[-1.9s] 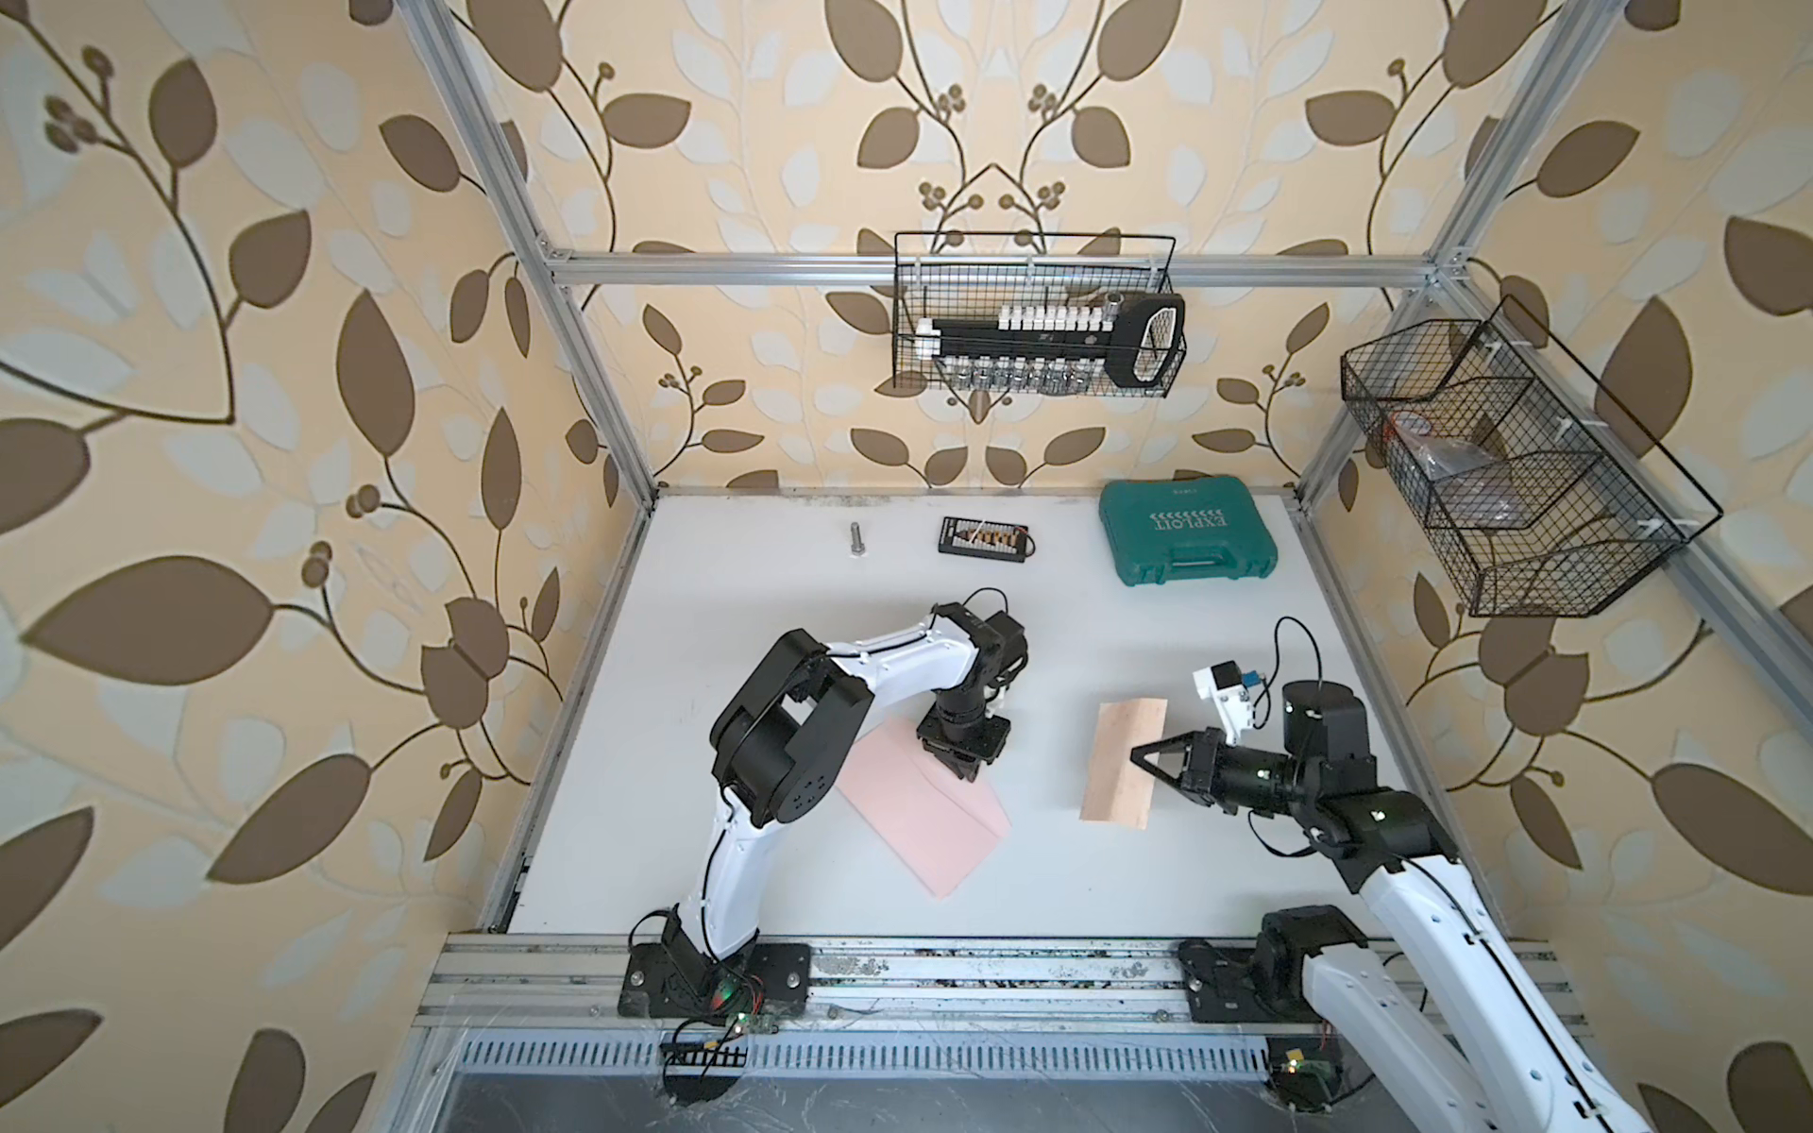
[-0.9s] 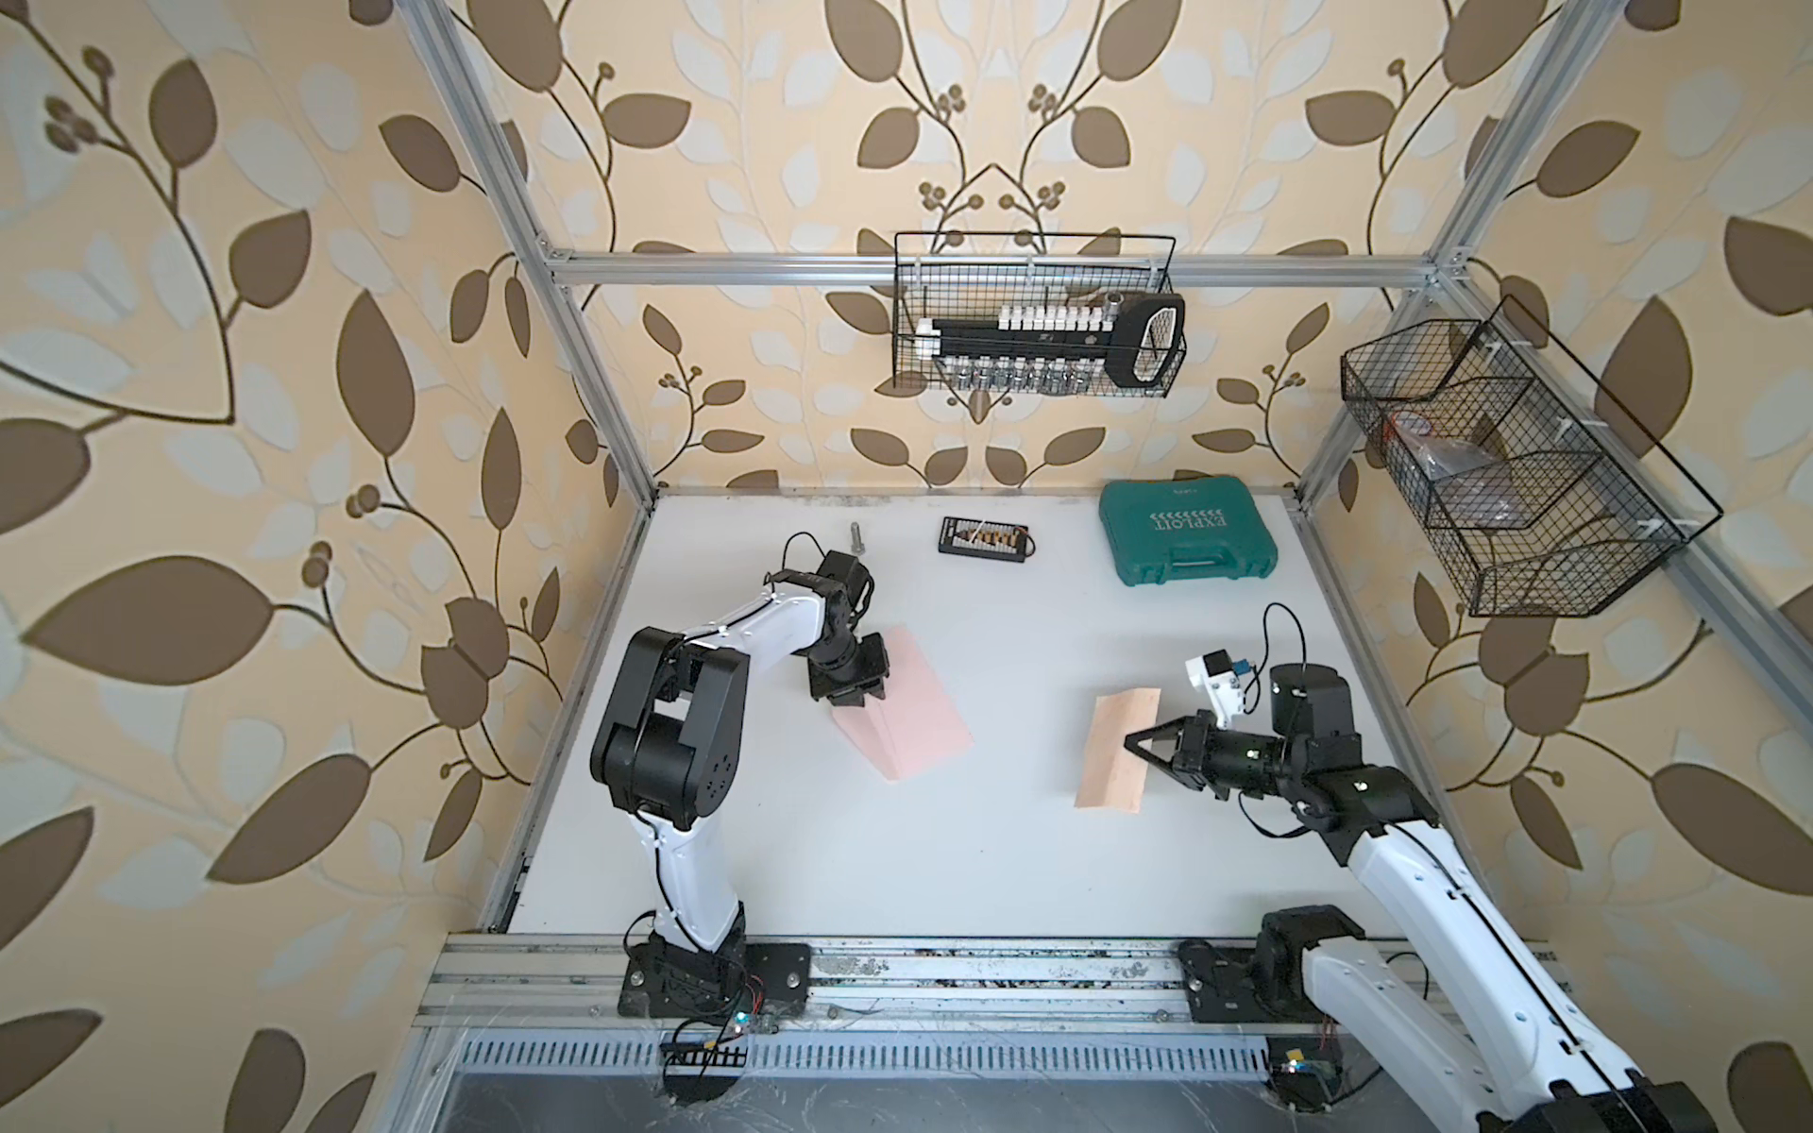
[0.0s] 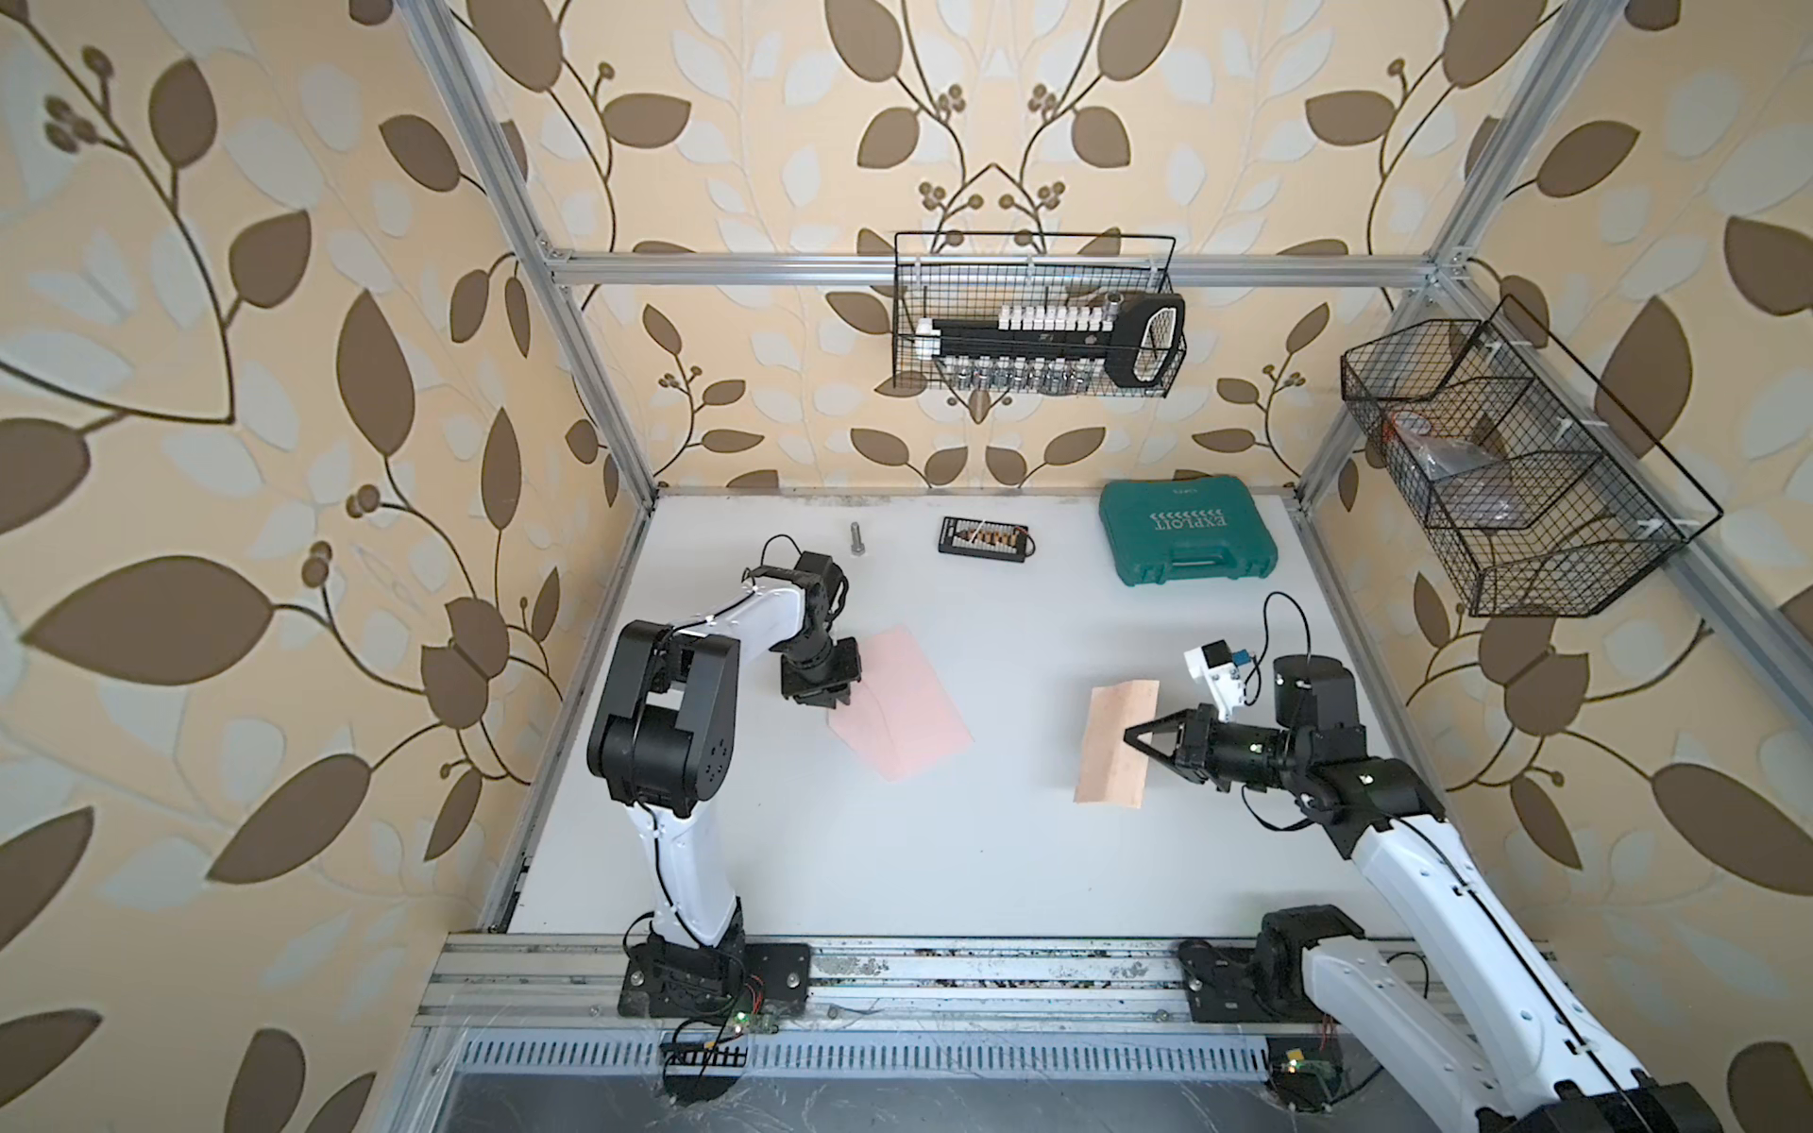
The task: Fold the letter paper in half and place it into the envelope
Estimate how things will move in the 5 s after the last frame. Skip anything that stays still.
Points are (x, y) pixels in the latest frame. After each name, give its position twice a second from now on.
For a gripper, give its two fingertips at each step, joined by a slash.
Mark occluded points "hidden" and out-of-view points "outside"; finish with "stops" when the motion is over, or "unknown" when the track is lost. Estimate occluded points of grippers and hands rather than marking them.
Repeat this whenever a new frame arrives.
pink envelope: (895, 702) (898, 700) (886, 697) (878, 700) (878, 700) (880, 699) (884, 697) (873, 663) (863, 659) (875, 666) (923, 711)
folded peach letter paper: (1116, 742) (1116, 745) (1113, 741) (1110, 732) (1110, 724) (1107, 720) (1105, 717) (1105, 705) (1078, 684) (1040, 697) (1013, 739)
robot's left gripper: (836, 704)/(848, 701) (837, 695)/(849, 693) (838, 676)/(856, 674) (818, 649)/(871, 637) (793, 708)/(836, 681) (809, 711)/(843, 685) (834, 703)/(844, 696) (835, 654)/(836, 653) (836, 641)/(837, 641) (853, 642)/(853, 641) (904, 674)/(905, 674)
robot's right gripper: (1126, 735)/(1127, 736) (1127, 738)/(1128, 739) (1125, 735)/(1126, 736) (1123, 723)/(1124, 724) (1119, 716)/(1120, 717) (1118, 712)/(1119, 713) (1116, 708)/(1117, 709) (1117, 696)/(1118, 697) (1072, 663)/(1074, 663) (1036, 698)/(1037, 696) (1037, 767)/(1036, 764)

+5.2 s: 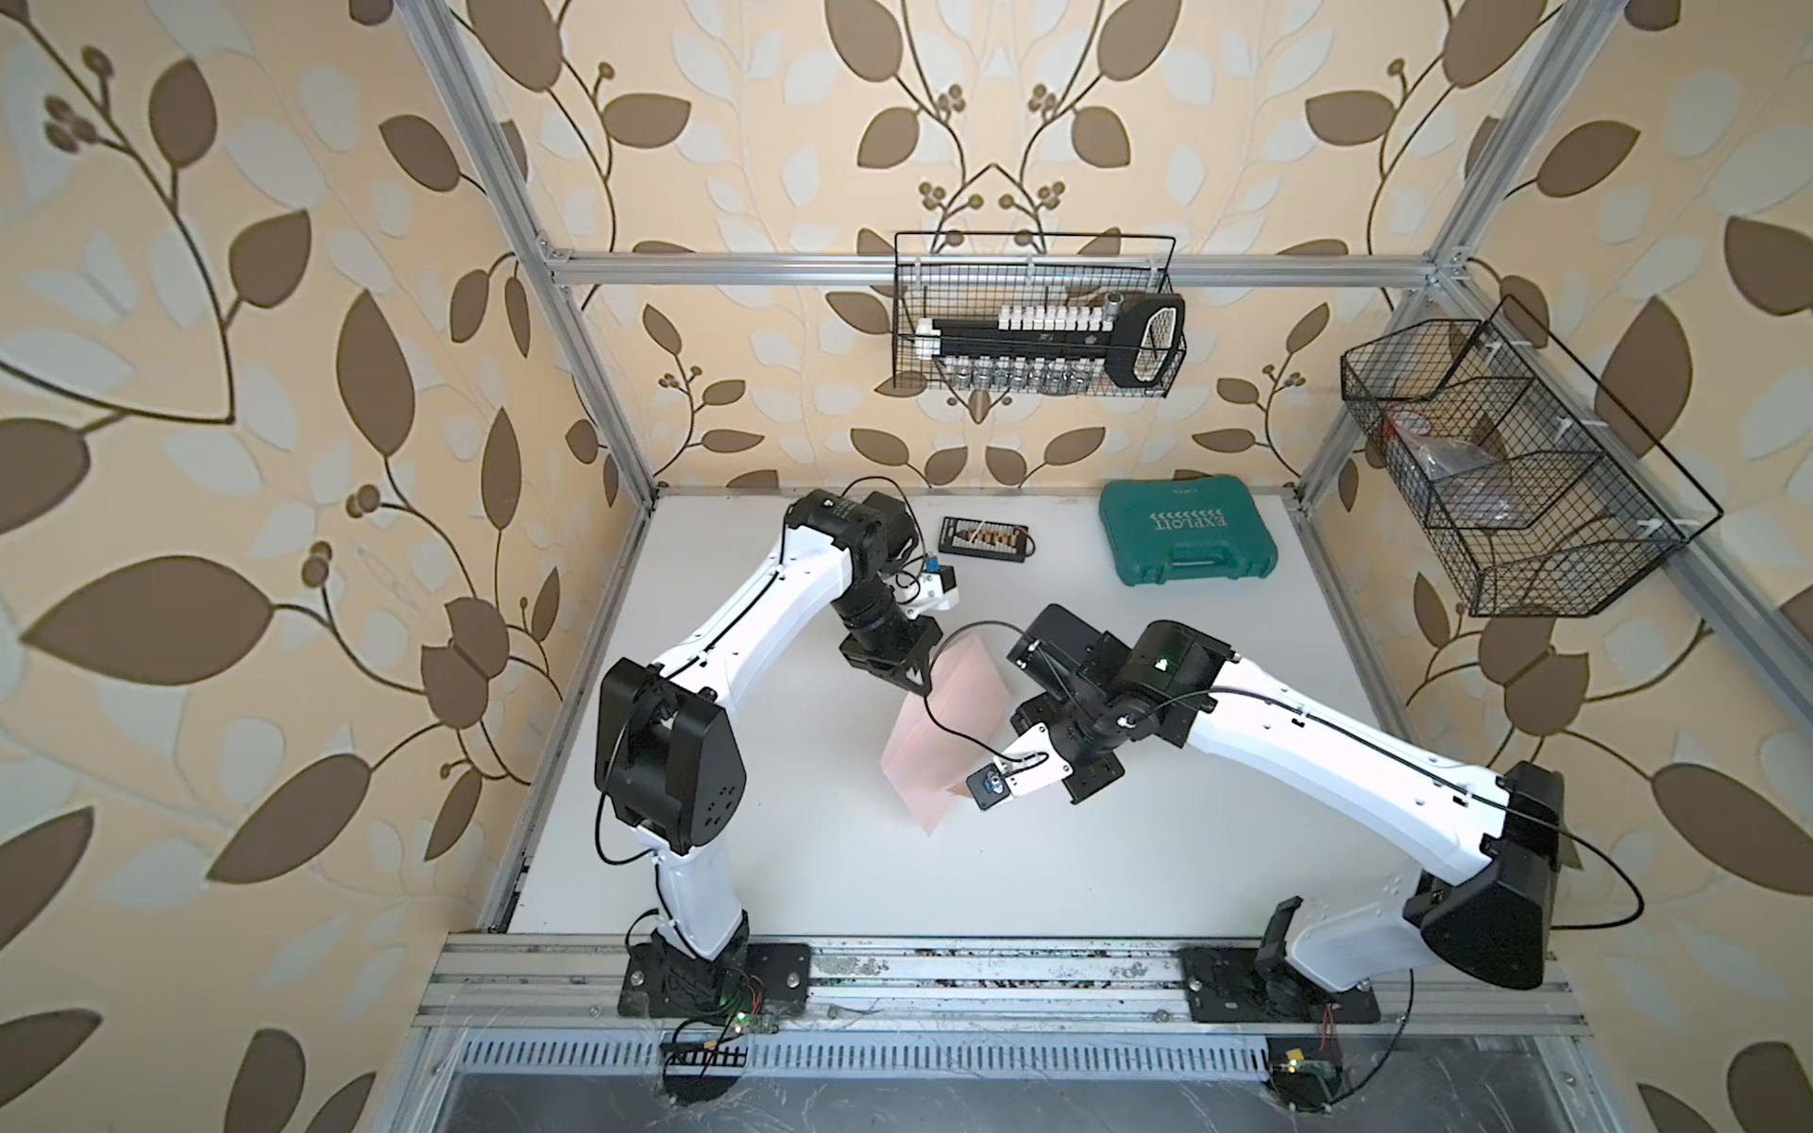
pink envelope: (946, 731) (969, 765) (972, 774) (973, 784) (973, 787) (973, 786) (976, 789) (984, 801) (988, 809) stops
folded peach letter paper: (1006, 745) (986, 768) (986, 771) (985, 774) (983, 780) (981, 782) (983, 785) (988, 796) hidden hidden hidden
robot's left gripper: (927, 693)/(927, 693) (957, 722)/(957, 722) (958, 730)/(959, 730) (961, 732)/(961, 732) (961, 739)/(962, 739) (968, 742)/(968, 742) (970, 743)/(970, 743) (978, 755)/(978, 756) (986, 767)/(987, 767) stops
robot's right gripper: (1029, 775)/(1027, 772) (980, 761)/(978, 759) (961, 743)/(960, 740) (963, 738)/(962, 736) (960, 732)/(959, 729) (971, 747)/(970, 744) (990, 748)/(989, 745) (1002, 771)/(1001, 768) stops

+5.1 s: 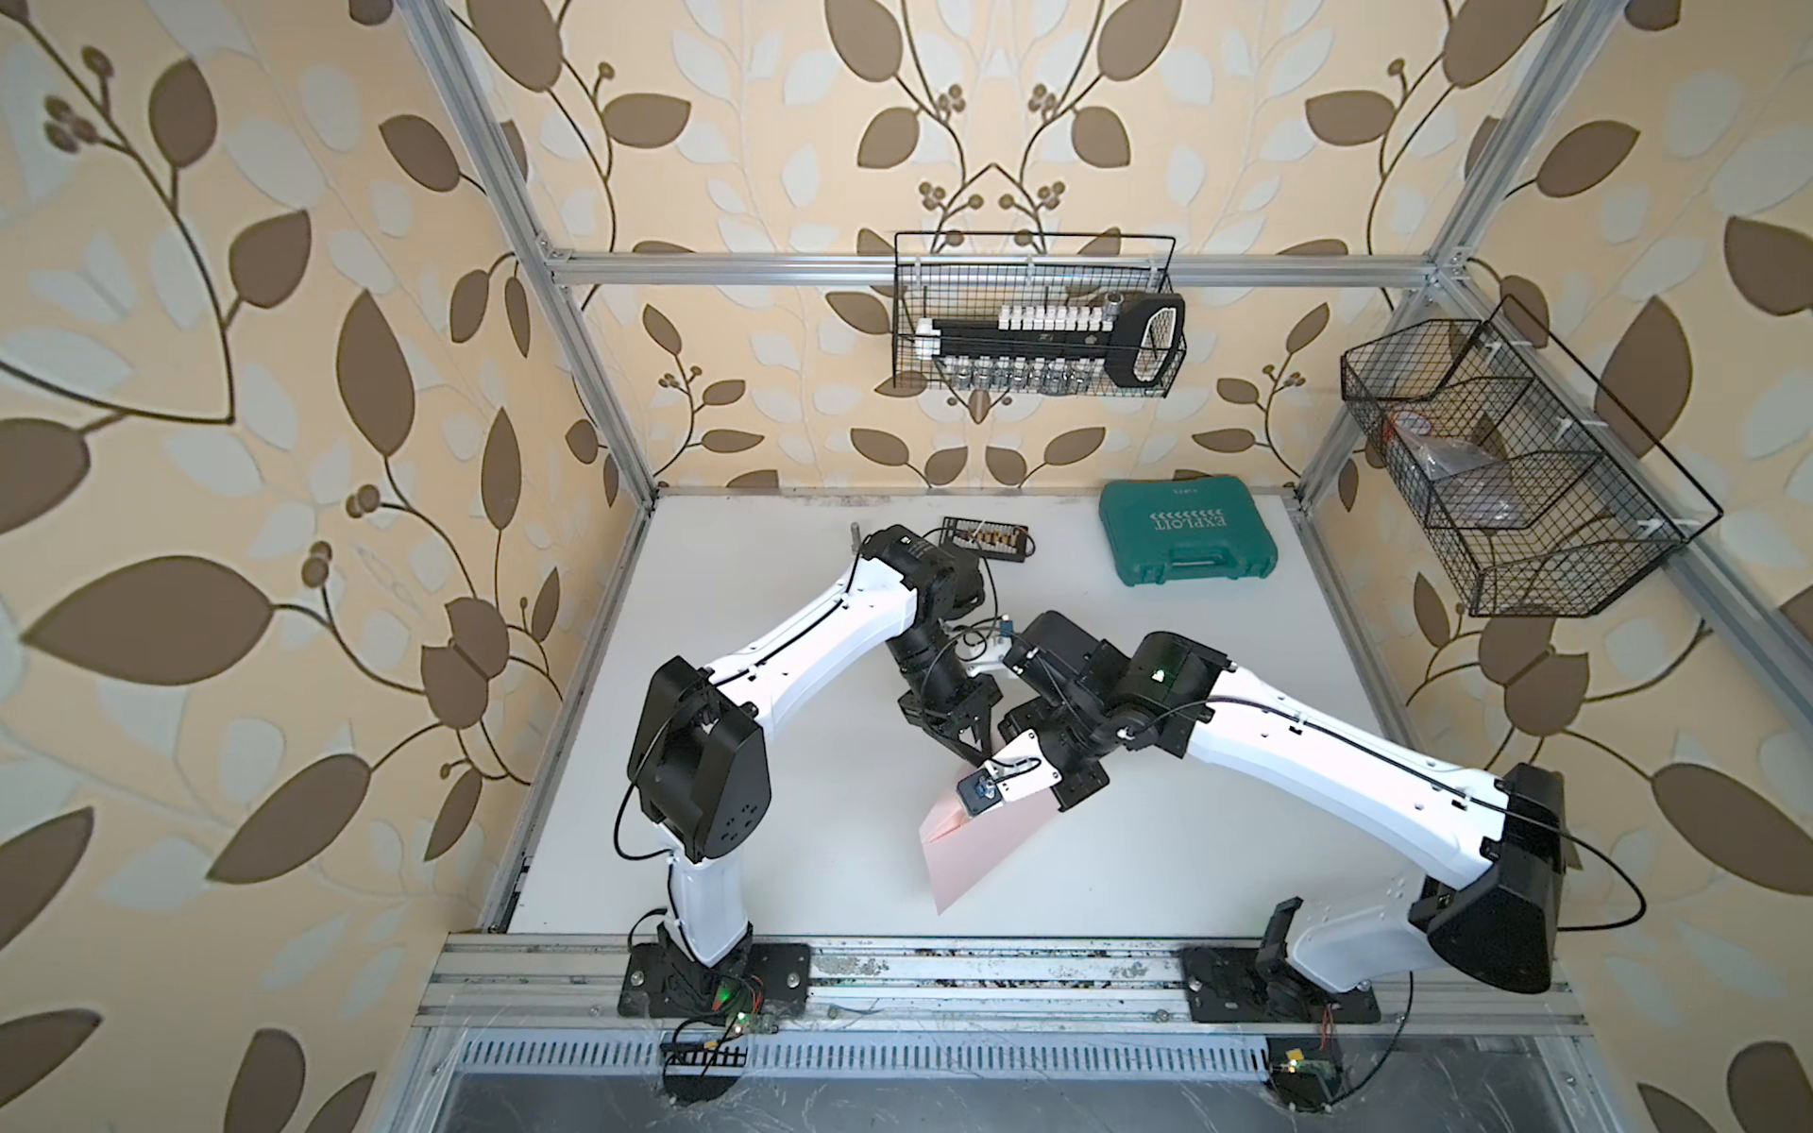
pink envelope: (992, 816) (994, 821) (989, 814) (986, 812) (956, 775) (961, 715) (982, 726) (983, 748) stops
robot's left gripper: (986, 767)/(987, 768) (989, 771)/(989, 771) (989, 771)/(989, 771) (987, 770)/(988, 770) (943, 732)/(943, 733) (940, 705)/(941, 705) (946, 705)/(946, 704) (940, 730)/(941, 729) (949, 745)/(962, 744) (955, 747)/(992, 742) (961, 748)/(997, 739)
robot's right gripper: (1009, 784)/(1008, 781) (997, 789)/(995, 786) (994, 793)/(993, 790) (998, 793)/(991, 780) (1036, 750)/(1031, 710) (1071, 686)/(1078, 685) (1032, 719)/(1036, 719) (1009, 753)/(1011, 754) stops

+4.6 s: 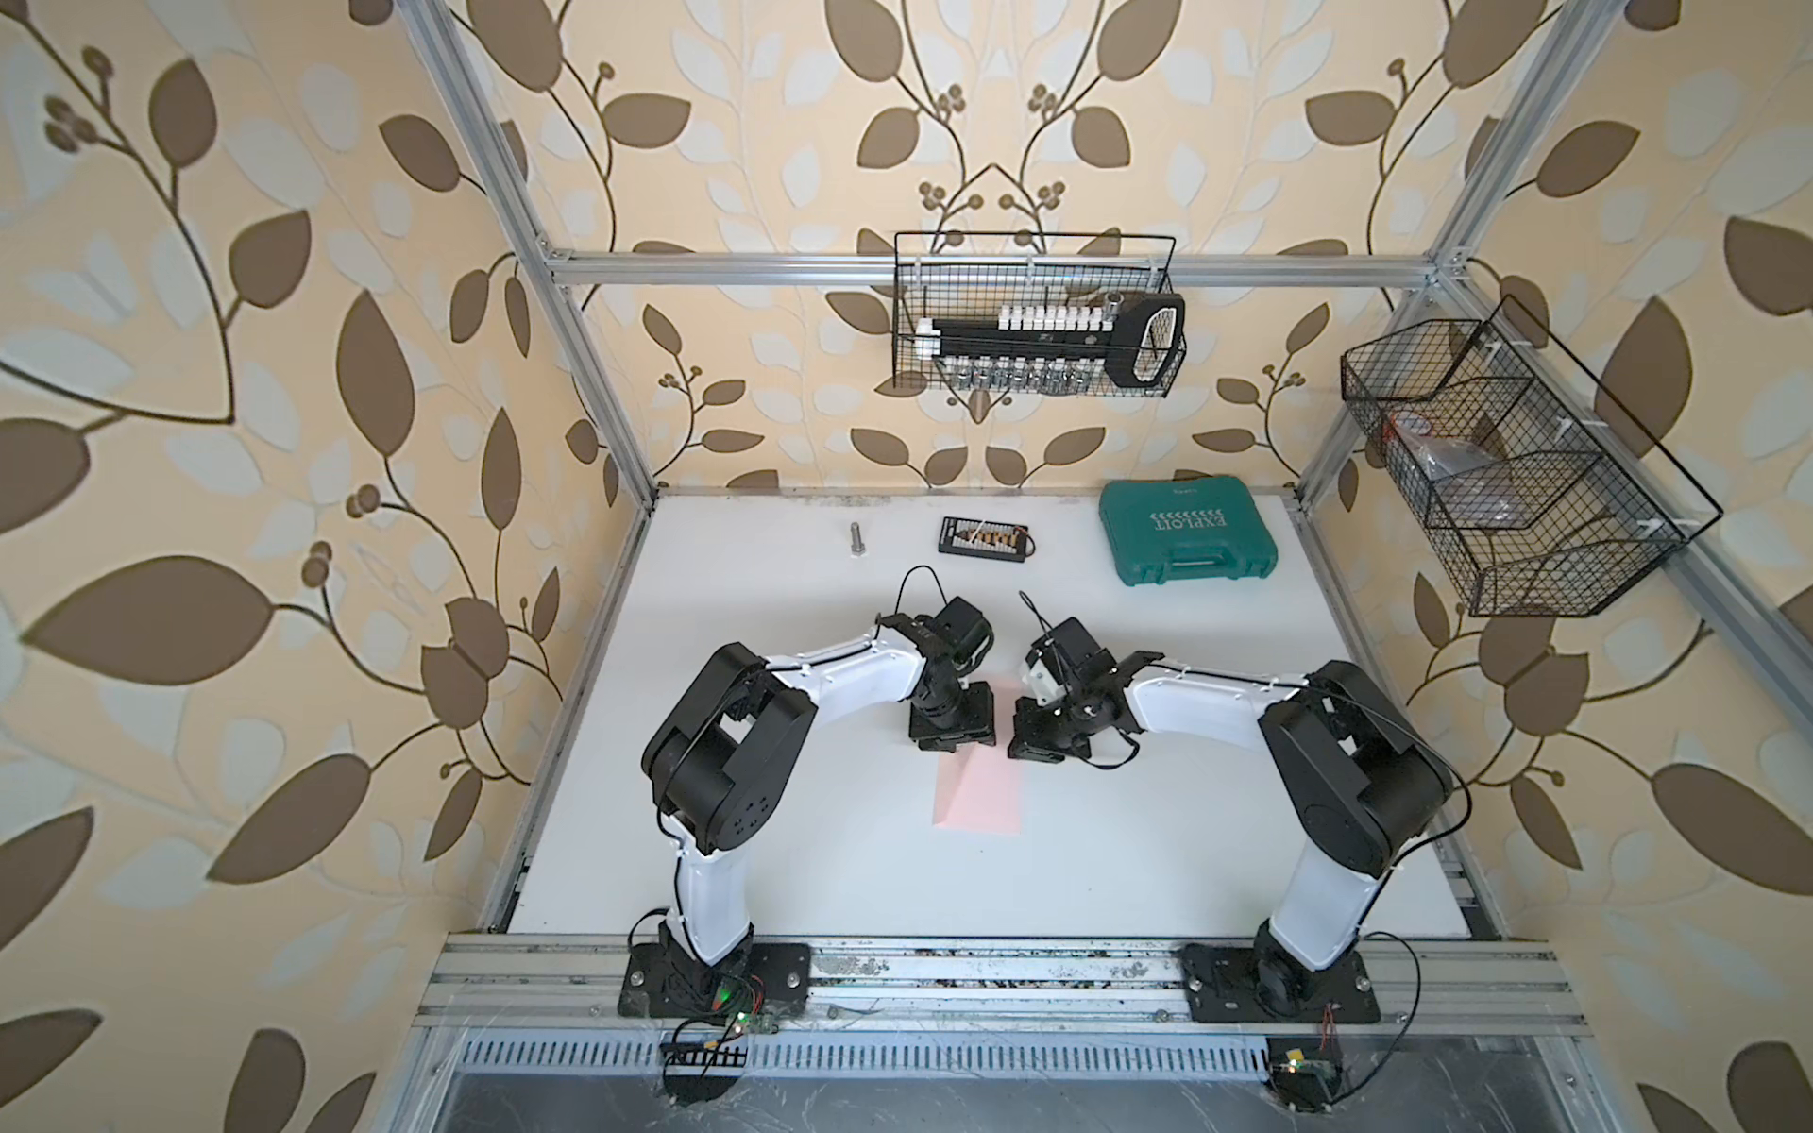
robot's left gripper: (957, 746)/(994, 742) (964, 748)/(1000, 739) (975, 748)/(1007, 734) (974, 749)/(1005, 734) (966, 746)/(995, 731) (975, 726)/(993, 717) (980, 711)/(982, 710) (965, 701)/(995, 689) (945, 624)/(995, 609) (698, 700)/(776, 673) (708, 707)/(781, 694)
robot's right gripper: (1011, 753)/(1013, 753) (1014, 754)/(1016, 754) (988, 763)/(990, 764) (975, 774)/(977, 774) (979, 777)/(981, 777) (981, 778)/(983, 778) (994, 788)/(996, 789) (1012, 759)/(1014, 759) (1079, 612)/(1114, 615) (1189, 698)/(1262, 716) (1167, 704)/(1239, 697)

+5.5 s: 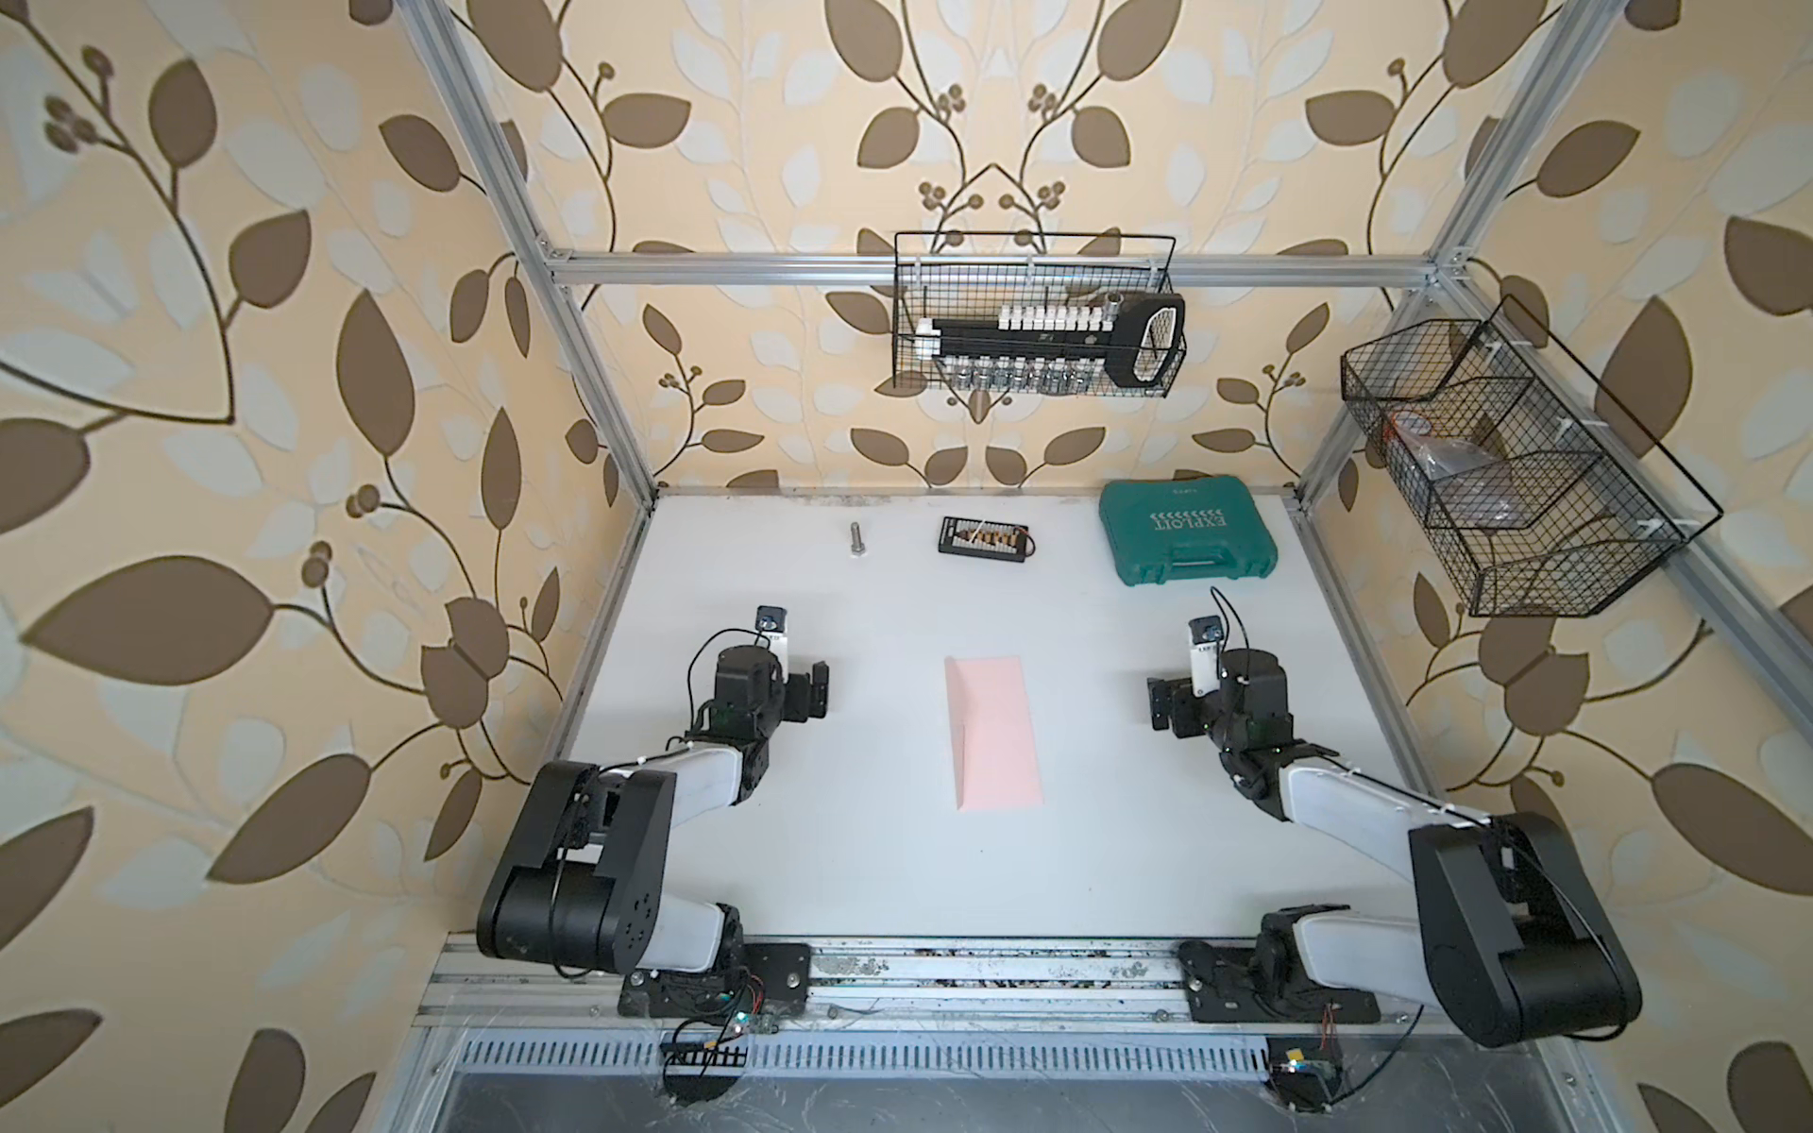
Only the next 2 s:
robot's right gripper: (1151, 682)/(1219, 672) (1169, 662)/(1236, 660) (1159, 644)/(1223, 638) stops

